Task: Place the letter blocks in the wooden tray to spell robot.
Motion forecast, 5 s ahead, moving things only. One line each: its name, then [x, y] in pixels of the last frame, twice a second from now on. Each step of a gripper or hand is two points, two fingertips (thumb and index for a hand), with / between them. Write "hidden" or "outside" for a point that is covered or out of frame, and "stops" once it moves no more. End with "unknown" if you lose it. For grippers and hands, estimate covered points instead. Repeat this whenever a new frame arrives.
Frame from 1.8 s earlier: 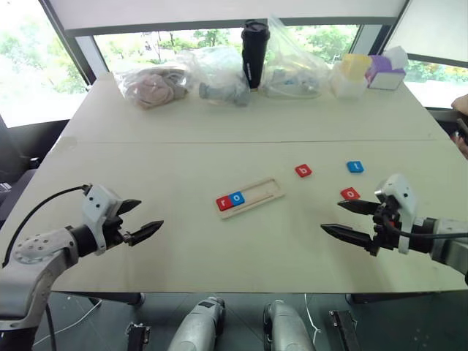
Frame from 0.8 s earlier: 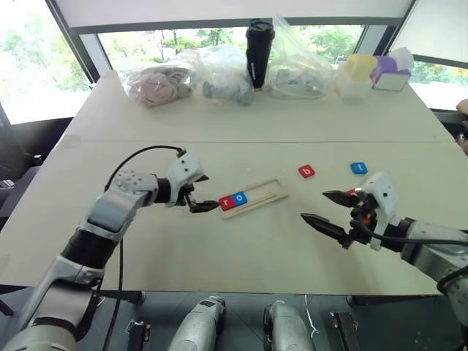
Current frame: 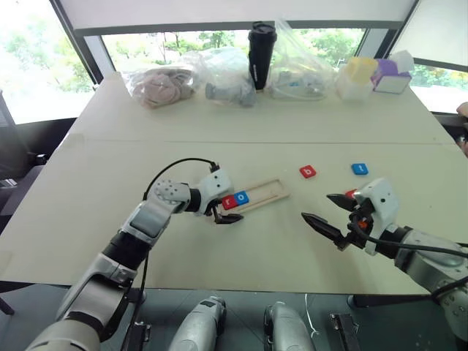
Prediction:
wooden tray: [254, 198] [248, 199] [248, 212] [245, 215] [241, 214] [238, 214] [234, 212] stops
red letter r block: [229, 202] [226, 196] [227, 206] [224, 209] [220, 209] [217, 209] [214, 207] stops
blue letter o block: [241, 197] [241, 196] [242, 207] [238, 211] [234, 211] [231, 210] [228, 209] stops
red letter b block: [308, 172] [307, 171] [307, 171] [302, 169] [297, 168] [299, 165] [317, 184] [310, 203] [306, 209] [305, 213] [303, 214]
red letter o block: [354, 196] [353, 195] [353, 195] [349, 193] hidden hidden [333, 186] hidden hidden hidden [333, 186]
blue letter t block: [360, 169] [359, 168] [358, 168] [353, 166] [348, 164] [343, 162] [338, 159] stops
left gripper: [233, 192]/[244, 217] [228, 186]/[231, 212] [231, 193]/[227, 222] [214, 180]/[213, 212] [189, 172]/[202, 198] [181, 172]/[199, 197] [183, 171]/[201, 197] [188, 167]/[204, 193] [184, 174]/[198, 202] [178, 184]/[190, 214] [173, 193]/[184, 224]
right gripper: [326, 195]/[301, 213] [327, 195]/[302, 213] [328, 199]/[303, 216] [330, 191]/[305, 208] [312, 162]/[289, 177] [300, 157]/[285, 166] [317, 179]/[302, 183] [312, 200]/[299, 201] [308, 202]/[297, 211] [307, 200]/[297, 219] [306, 200]/[297, 227]
human hand: [466, 142]/[459, 140] [465, 141]/[458, 139] [464, 141]/[458, 139] [457, 138]/[450, 136] [450, 134]/[443, 132] [445, 133]/[438, 130] [441, 129]/[435, 127] stops

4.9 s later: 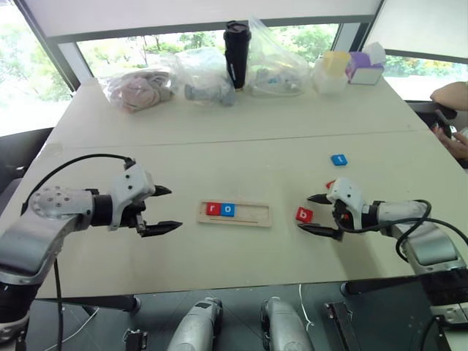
red letter b block: [304, 215] [298, 206] [274, 206] [245, 210] [239, 208] [236, 209] [238, 208] [239, 209] stops
left gripper: [173, 192]/[183, 223] [173, 191]/[184, 222] [174, 192]/[186, 222] [176, 195]/[189, 225] [175, 193]/[190, 222] [176, 192]/[190, 221] [176, 192]/[191, 221] [177, 191]/[191, 220] [178, 192]/[192, 220] [179, 191]/[193, 219] [181, 186]/[197, 215]
right gripper: [306, 199]/[297, 225] [302, 197]/[295, 215] [278, 199]/[274, 213] [247, 202]/[246, 217] [241, 199]/[239, 215] [239, 200]/[237, 215] [239, 197]/[238, 217] [239, 193]/[238, 222] [242, 191]/[239, 221] [263, 184]/[255, 210] [337, 163]/[314, 175]

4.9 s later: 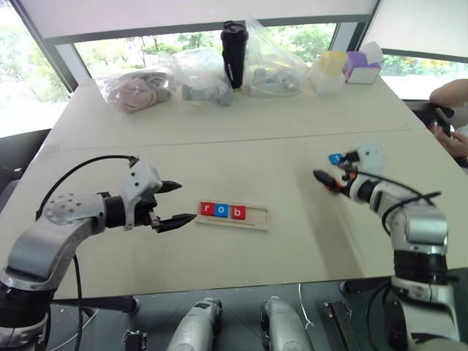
red letter o block: [332, 186] [331, 186] [316, 189] [304, 221] [305, 223] [309, 224] [302, 215] [286, 211] [265, 214] [253, 215] [247, 215]
left gripper: [182, 186]/[197, 215] [178, 188]/[193, 216] [181, 186]/[195, 214] [185, 184]/[197, 212] [192, 192]/[200, 222] [203, 201]/[203, 237] [200, 198]/[202, 233] [199, 198]/[202, 233] [198, 201]/[203, 236] [199, 202]/[204, 235] [200, 201]/[206, 233]
right gripper: [338, 159]/[313, 172] [334, 178]/[317, 186] [321, 184]/[307, 190] [307, 215]/[295, 219] [322, 221]/[304, 245] [318, 210]/[306, 236] [308, 208]/[303, 223] [292, 204]/[288, 219] [271, 206]/[268, 221] [258, 208]/[256, 223] [252, 206]/[249, 224]

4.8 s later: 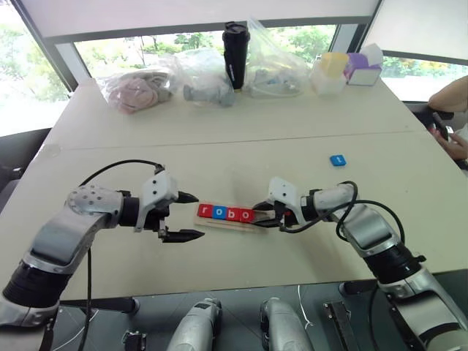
blue letter t block: [338, 160] [338, 160] [338, 160] [337, 160] hidden [334, 159] [334, 159] [339, 164] [311, 195] [302, 211] [301, 213]
left gripper: [200, 201]/[205, 233] [201, 201]/[206, 233] [201, 200]/[207, 232] [202, 200]/[208, 232] [203, 199]/[209, 233] [205, 197]/[210, 231] [204, 197]/[210, 231] [204, 195]/[210, 229] [203, 192]/[209, 225] stops
right gripper: [252, 208]/[250, 223] [252, 202]/[248, 224] [254, 186]/[248, 214] [252, 175]/[244, 202] [273, 151]/[258, 174] [325, 146]/[309, 161] [339, 152]/[324, 159] [344, 159]/[329, 166] [317, 191]/[303, 195] [316, 195]/[291, 205] [315, 199]/[297, 220]

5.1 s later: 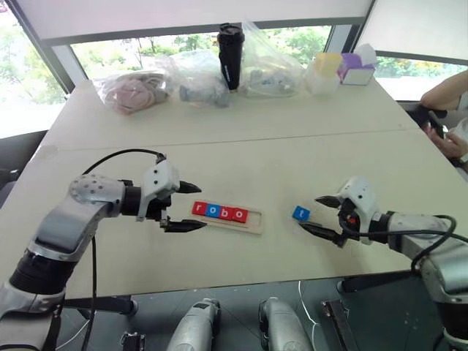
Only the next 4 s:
blue letter t block: [301, 214] [302, 214] [283, 203] [259, 216] [257, 216] [255, 217] stops
right gripper: [314, 200]/[298, 223] [306, 206]/[298, 222] [287, 196]/[281, 211] [263, 208]/[259, 224] [260, 208]/[256, 225] [260, 205]/[255, 223] [263, 195]/[255, 218] [267, 186]/[256, 212] [273, 184]/[261, 210]

